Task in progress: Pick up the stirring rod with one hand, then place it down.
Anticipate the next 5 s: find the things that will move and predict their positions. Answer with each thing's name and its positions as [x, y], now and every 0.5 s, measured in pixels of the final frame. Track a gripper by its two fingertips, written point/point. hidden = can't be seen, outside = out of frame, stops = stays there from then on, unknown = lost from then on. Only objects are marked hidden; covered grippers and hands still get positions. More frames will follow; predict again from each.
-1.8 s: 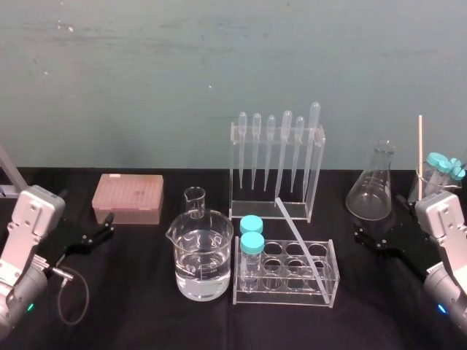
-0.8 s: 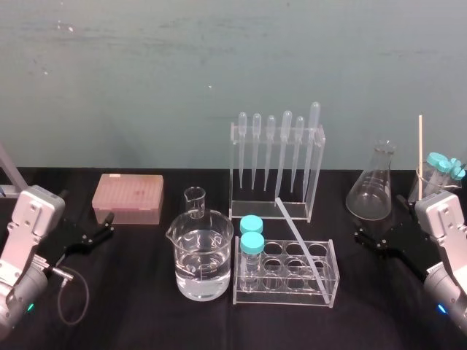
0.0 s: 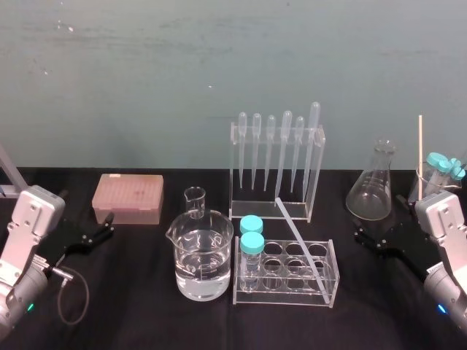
translucent white stirring rod: [303, 251] [303, 251] [303, 251] [303, 251] [303, 251] [303, 251] [303, 251] [304, 249] [304, 243] [317, 202] [328, 170]
robot's right gripper: [354, 218]/[394, 198] [372, 191]/[417, 174] [303, 185]/[343, 154] [265, 204]/[298, 176] [260, 223]/[289, 197] [260, 223]/[289, 197] [265, 218]/[283, 202] [274, 213]/[279, 208] [279, 206]/[282, 203] [299, 134]/[302, 131] [318, 133]/[321, 130]

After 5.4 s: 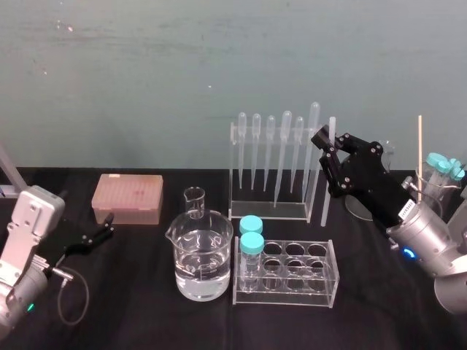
translucent white stirring rod: [328, 171] [327, 170] [327, 170] [327, 170] [327, 170] [327, 170] [327, 170] [327, 170] [329, 170] [328, 192] [325, 210]
robot's right gripper: [316, 132]/[319, 129] [316, 131]/[319, 128] [316, 130]/[318, 127] [316, 130]/[318, 127] [316, 130]/[318, 127] [316, 130]/[318, 127] [316, 130]/[318, 127] [316, 130]/[318, 127] [319, 126]/[322, 123] [311, 161]/[313, 158] [310, 172]/[312, 169]

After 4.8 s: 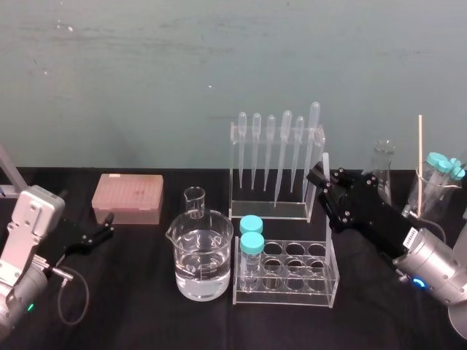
translucent white stirring rod: [327, 209] [321, 212] [313, 227] [308, 239] [307, 243] [307, 243] [304, 248] stops
robot's right gripper: [311, 169]/[313, 166] [305, 173]/[308, 170] [297, 188]/[299, 185] [289, 201]/[291, 199] [285, 206]/[287, 204] [286, 205]/[288, 203] [280, 208]/[289, 197] [275, 214]/[293, 191] [309, 170]/[340, 145] [335, 202]/[368, 188] [335, 201]/[368, 186]

